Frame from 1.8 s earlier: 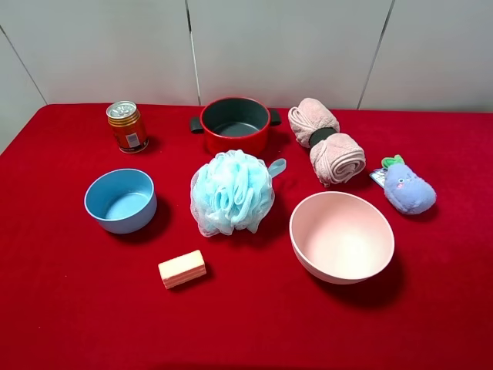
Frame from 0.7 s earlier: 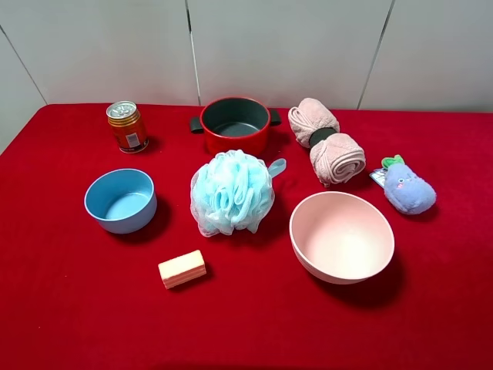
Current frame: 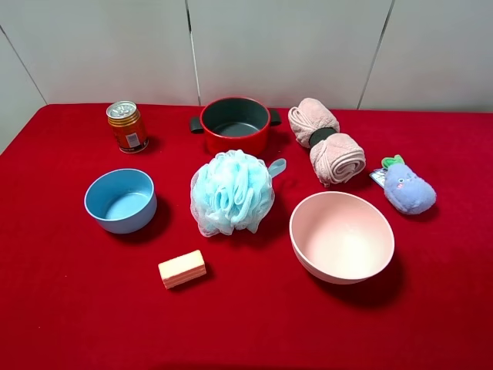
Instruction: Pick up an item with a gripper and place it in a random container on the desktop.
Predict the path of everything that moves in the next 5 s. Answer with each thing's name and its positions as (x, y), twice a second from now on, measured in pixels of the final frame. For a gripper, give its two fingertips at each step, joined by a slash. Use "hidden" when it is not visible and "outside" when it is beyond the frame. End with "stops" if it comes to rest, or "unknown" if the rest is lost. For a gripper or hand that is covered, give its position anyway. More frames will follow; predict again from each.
black robot gripper: outside outside outside (433, 131)/(491, 132) (409, 149)/(465, 147) (390, 169)/(441, 165) (380, 182)/(429, 177) (380, 188)/(427, 182) (381, 192)/(428, 185) (389, 191)/(419, 184) (395, 190)/(412, 183)

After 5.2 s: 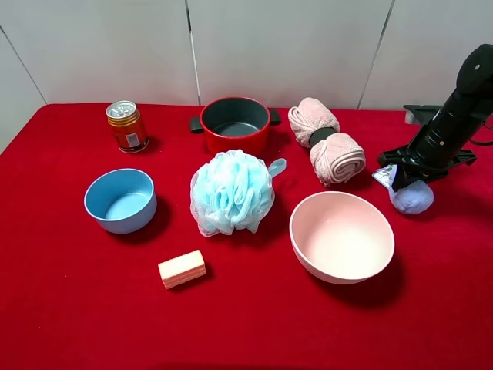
purple eggplant plush toy: (408, 187) (419, 176) (434, 164) (456, 157) (466, 151) (440, 149) (399, 159) (366, 181) (366, 203) (378, 193) (381, 193)
black robot gripper: (395, 190)/(412, 183) (405, 177)/(422, 171) (417, 165)/(434, 159) (436, 158)/(455, 152) (446, 153)/(464, 146) (417, 152)/(437, 145) (376, 161)/(396, 154) (342, 183)/(363, 174) (343, 206)/(364, 194) (356, 197)/(374, 185) (360, 197)/(377, 185)

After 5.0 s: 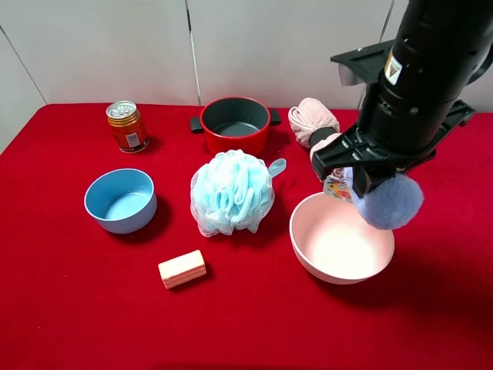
purple eggplant plush toy: (381, 193) (376, 204) (363, 226) (365, 227) (339, 251) (345, 250) stops
black robot gripper: (360, 197)/(377, 185) (355, 207)/(372, 195) (345, 231)/(362, 218) (346, 231)/(363, 218) (324, 238)/(384, 217) (323, 240)/(386, 219) (346, 224)/(416, 199) (395, 203)/(459, 179) (474, 170)/(488, 154) outside outside

